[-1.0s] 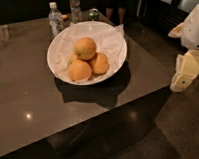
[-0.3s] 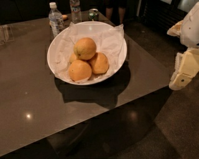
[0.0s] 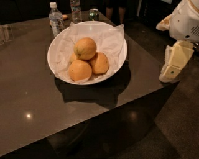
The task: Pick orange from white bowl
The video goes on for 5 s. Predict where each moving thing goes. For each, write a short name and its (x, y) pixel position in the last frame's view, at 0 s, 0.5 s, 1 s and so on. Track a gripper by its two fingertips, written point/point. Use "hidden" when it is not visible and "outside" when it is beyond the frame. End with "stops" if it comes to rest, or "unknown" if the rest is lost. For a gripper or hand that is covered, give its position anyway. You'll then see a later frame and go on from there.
robot gripper: (163, 80)/(157, 28) (142, 68)/(134, 22) (135, 64)/(127, 20) (127, 64)/(118, 21) (113, 62)/(101, 25) (106, 62)/(95, 27) (102, 63)/(90, 29) (96, 63)/(84, 32) (93, 63)/(80, 34) (91, 62)/(81, 36) (89, 60)/(82, 38)

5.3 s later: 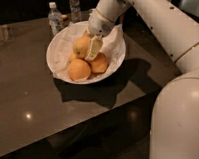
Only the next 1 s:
orange with greenish patch: (84, 47) (86, 47) (94, 45)
robot gripper: (88, 59)/(83, 39) (90, 60)/(85, 39) (97, 59)/(93, 36)

